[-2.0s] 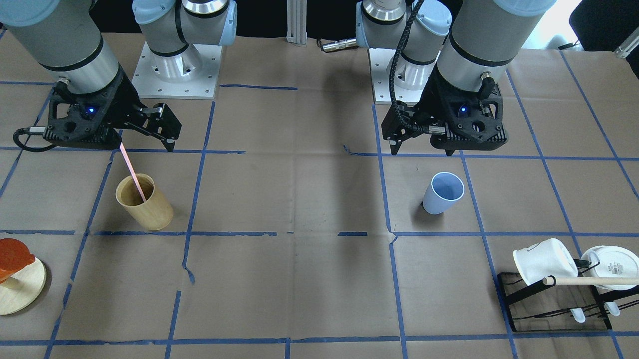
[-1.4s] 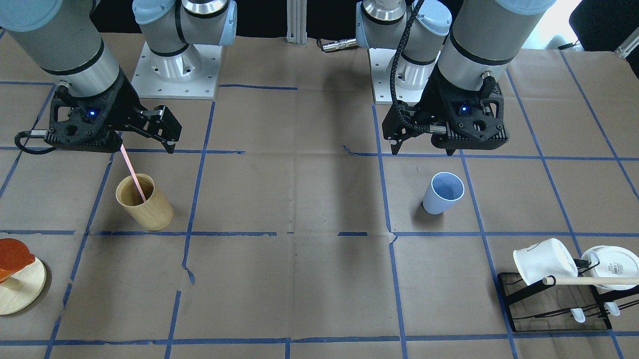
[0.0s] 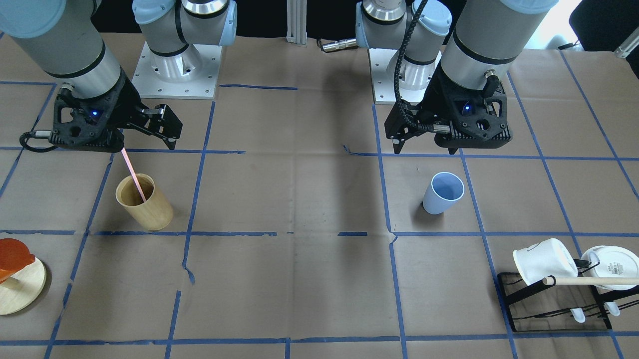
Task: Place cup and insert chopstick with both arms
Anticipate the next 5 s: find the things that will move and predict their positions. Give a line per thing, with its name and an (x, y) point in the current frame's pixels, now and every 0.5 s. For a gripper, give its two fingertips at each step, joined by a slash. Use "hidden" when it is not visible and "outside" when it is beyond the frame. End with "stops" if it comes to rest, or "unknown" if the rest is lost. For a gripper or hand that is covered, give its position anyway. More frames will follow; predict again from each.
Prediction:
light blue cup: (442, 193) (442, 193) (442, 193) (442, 193) (442, 193) (442, 193) (433, 196) (407, 203) (369, 209) (330, 216) (294, 221)
robot's left gripper: (448, 150)/(399, 150) (460, 159)/(415, 161) (462, 174)/(424, 175) (456, 186)/(421, 186) (451, 191)/(417, 190) (441, 190)/(416, 189) (431, 192)/(429, 192) (399, 197)/(398, 197) (318, 208)/(316, 208) (284, 214)/(282, 214) (291, 212)/(272, 211)
robot's right gripper: (172, 145)/(124, 142) (171, 145)/(124, 141) (170, 146)/(123, 142) (171, 145)/(123, 141) (171, 145)/(123, 141) (171, 144)/(123, 141) (170, 143)/(122, 139) (169, 141)/(121, 138) (168, 142)/(119, 139) (169, 144)/(121, 140) (163, 150)/(115, 151)

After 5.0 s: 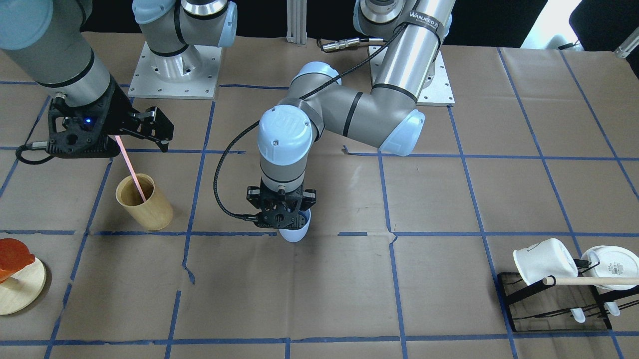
pink chopstick: (136, 179) (136, 179) (136, 179) (136, 179) (135, 180) (134, 181) (131, 179) (125, 170) (125, 152) (153, 144) (208, 147)
robot's left gripper: (290, 212)/(274, 211) (329, 185)/(285, 185) (404, 156)/(357, 157) (434, 142)/(387, 143) (435, 141)/(389, 142) (435, 136)/(388, 136) stops
robot's right gripper: (164, 148)/(116, 150) (159, 161)/(114, 167) (153, 158)/(108, 167) (156, 150)/(114, 158) (144, 146)/(110, 151) (127, 149)/(122, 150) (123, 147)/(119, 148) (109, 125)/(104, 126) (95, 97)/(90, 97) (138, 100)/(133, 100) (205, 103)/(200, 104)

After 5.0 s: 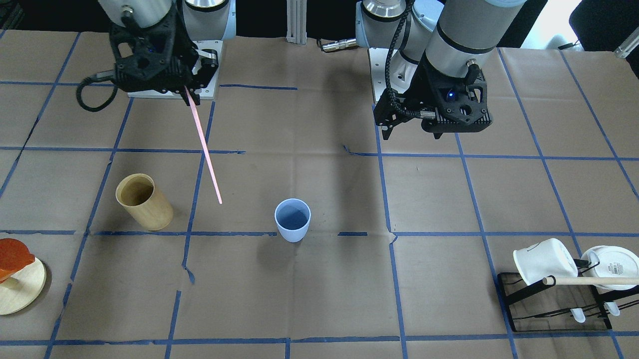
pink chopstick: (204, 146) (250, 159) (283, 171) (286, 184) (290, 197) (288, 200) stops
robot's right gripper: (197, 102)/(192, 103) (267, 120)/(262, 120) (280, 119)/(276, 119) (284, 128)/(280, 129) (286, 140)/(282, 140) (299, 140)/(264, 142) (274, 139)/(224, 141) (210, 118)/(158, 118) (185, 117)/(136, 113) stops

